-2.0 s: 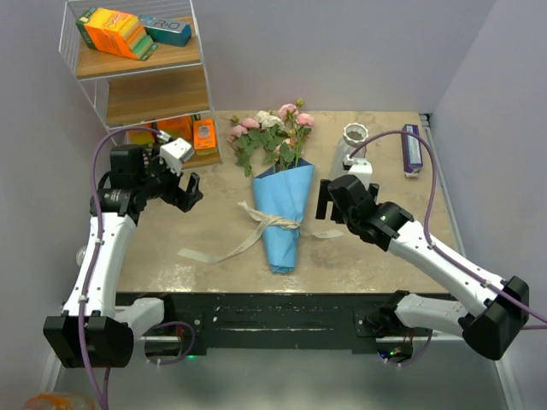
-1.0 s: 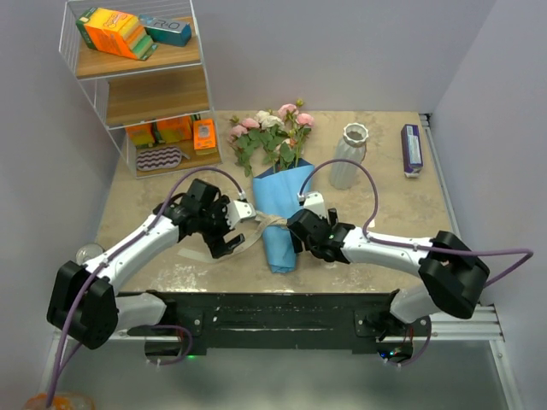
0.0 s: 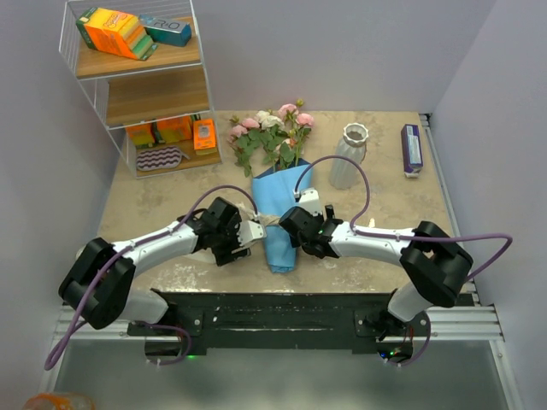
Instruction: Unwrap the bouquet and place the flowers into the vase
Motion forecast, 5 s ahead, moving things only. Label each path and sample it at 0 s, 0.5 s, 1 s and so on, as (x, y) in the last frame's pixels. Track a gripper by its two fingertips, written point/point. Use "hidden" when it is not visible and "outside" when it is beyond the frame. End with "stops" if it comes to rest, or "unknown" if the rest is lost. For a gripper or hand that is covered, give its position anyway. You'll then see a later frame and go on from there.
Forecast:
cream ribbon: (262, 229) (262, 227) (265, 224) (263, 224) (257, 227) (248, 229) stops
robot's left gripper: (226, 237)/(231, 258) (222, 240)/(222, 240) (225, 228)/(225, 228) (187, 185)/(187, 185) (136, 176)/(145, 181) (193, 157)/(212, 180) (246, 170)/(255, 189) (261, 168)/(268, 187) (268, 172)/(272, 183) (269, 174)/(271, 183) (270, 181)/(270, 182)
robot's right gripper: (302, 234)/(328, 228) (302, 233)/(324, 228) (311, 228)/(312, 227) (341, 220)/(341, 220) (401, 199)/(412, 205) (363, 183)/(398, 194) (348, 184)/(382, 190) (342, 182)/(376, 185) stops

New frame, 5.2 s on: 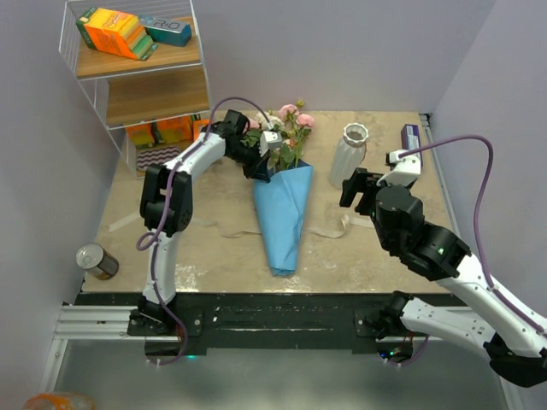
robot's left gripper: (270, 180)/(270, 180) (272, 166)/(272, 166) (278, 134)/(280, 146) (249, 165)/(256, 181) (252, 173)/(255, 184) (254, 175)/(254, 175) (265, 170)/(265, 170) (279, 150)/(283, 171) (248, 152)/(264, 169) (262, 176)/(271, 185) (265, 181)/(271, 188)
robot's right gripper: (346, 180)/(376, 183) (347, 180)/(377, 183) (347, 180)/(379, 183) (349, 180)/(382, 184) (348, 183)/(381, 187) (349, 183)/(381, 187) (353, 183)/(386, 187) (355, 182)/(388, 187) stops

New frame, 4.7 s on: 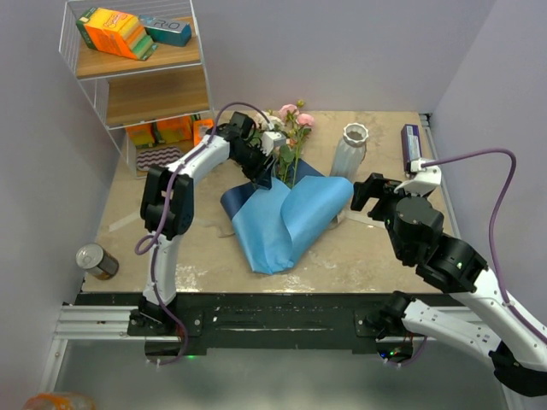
cream ribbon: (244, 225) (244, 225) (244, 225) (244, 225) hidden hidden (265, 225) stops
blue wrapping paper: (285, 214) (286, 214) (300, 219) (314, 224) (302, 230) (290, 238) (287, 257) (288, 268) stops
robot's left gripper: (266, 180)/(271, 187) (267, 185)/(269, 186) (273, 188)/(273, 188) (289, 200)/(289, 200) (284, 236)/(284, 236) (289, 242)/(280, 263) (263, 162)/(270, 201) (220, 186)/(239, 200) (211, 185)/(230, 198) (209, 185)/(228, 199) (208, 188)/(226, 203)
robot's right gripper: (356, 182)/(390, 187) (358, 182)/(392, 187) (360, 180)/(393, 185) (367, 170)/(402, 176) (351, 169)/(385, 174) (337, 175)/(370, 177) (327, 179)/(361, 180) (297, 179)/(324, 178) (292, 184)/(309, 184) (289, 184)/(301, 184) (296, 186)/(297, 186)

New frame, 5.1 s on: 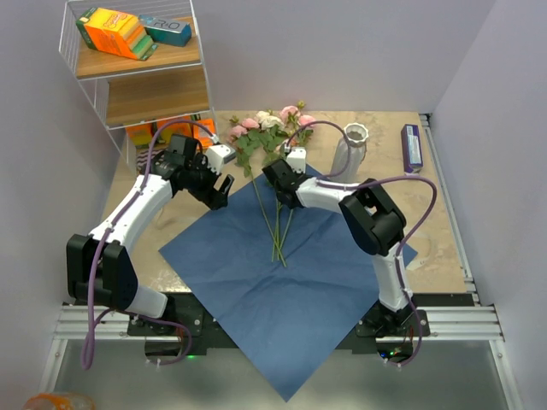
pink rose stem with large blooms: (296, 170) (304, 141) (330, 79) (384, 56) (382, 56) (381, 56) (375, 56) (370, 57) (362, 60) (345, 66) (361, 94)
robot's left gripper: (207, 188)/(226, 203) (209, 191)/(225, 206) (210, 191)/(226, 206) (210, 190)/(225, 206) (210, 191)/(225, 207) (209, 193)/(222, 208) (209, 192)/(221, 208) (211, 193)/(222, 209) (209, 197)/(219, 213) stops
robot's right gripper: (298, 187)/(298, 187) (303, 164)/(303, 164) (327, 99)/(328, 99) (391, 48)/(391, 48) (391, 49)/(392, 49) (389, 48)/(389, 49) (380, 47)/(381, 47) (383, 43)/(383, 43) (365, 63)/(366, 63) (350, 94)/(352, 94) (361, 98)/(376, 100)

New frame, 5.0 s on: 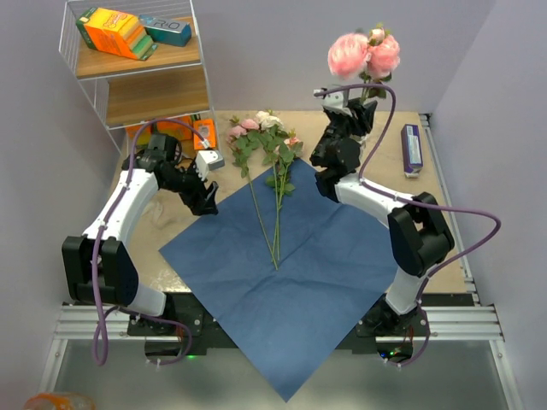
pink rose stem with large blooms: (362, 94) (348, 101) (350, 111) (351, 116) (353, 119) stops
pink rose stem with smaller blooms: (251, 181) (251, 181) (251, 181) (251, 181) (251, 181) (251, 181) (251, 181) (251, 181) (251, 181) (251, 180) (247, 148)
robot's left gripper: (207, 194)/(217, 211) (208, 195)/(218, 212) (209, 191)/(219, 208) (208, 192)/(218, 210) (212, 186)/(221, 204) (210, 182)/(220, 199) (188, 182)/(201, 193) (183, 184)/(197, 197) stops
robot's right gripper: (361, 97)/(376, 100) (365, 94)/(391, 103) (350, 117)/(387, 120) (354, 135)/(391, 136) (374, 174)/(384, 174) (303, 221)/(317, 217) (241, 196)/(259, 189) (239, 180)/(254, 174) (243, 184)/(252, 181) (251, 179)/(251, 179) (245, 154)/(246, 154)

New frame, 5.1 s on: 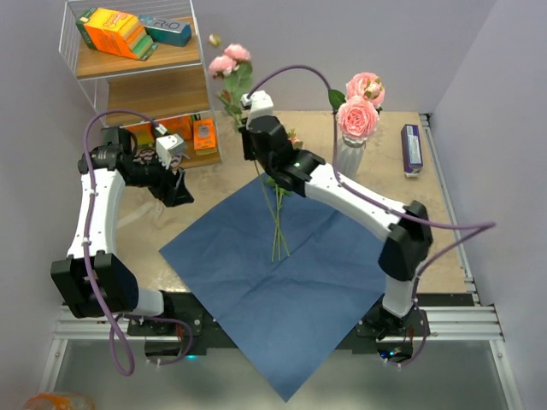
pink rose stem with large blooms: (355, 120) (389, 123) (395, 124) (393, 125) (392, 126) (392, 126) (391, 124) (390, 122) (392, 124) stops
pink rose stem with smaller blooms: (245, 132) (242, 99) (268, 82) (302, 68) (328, 58) (339, 54) (344, 57) (349, 70) (340, 93) (321, 94) (328, 83)
robot's left gripper: (180, 184)/(193, 199) (180, 185)/(193, 200) (181, 184)/(193, 199) (181, 183)/(194, 198) (182, 182)/(193, 197) (181, 183)/(192, 197) (175, 183)/(186, 198) (170, 185)/(181, 200) stops
robot's right gripper: (247, 137)/(248, 137) (233, 105)/(233, 105) (311, 63)/(312, 62) (317, 49)/(318, 49) (332, 29)/(332, 29) (352, 16)/(353, 16) (345, 42)/(345, 42) (348, 65)/(357, 68) (334, 83)/(363, 90) (316, 120)/(347, 125) (312, 153)/(333, 154)

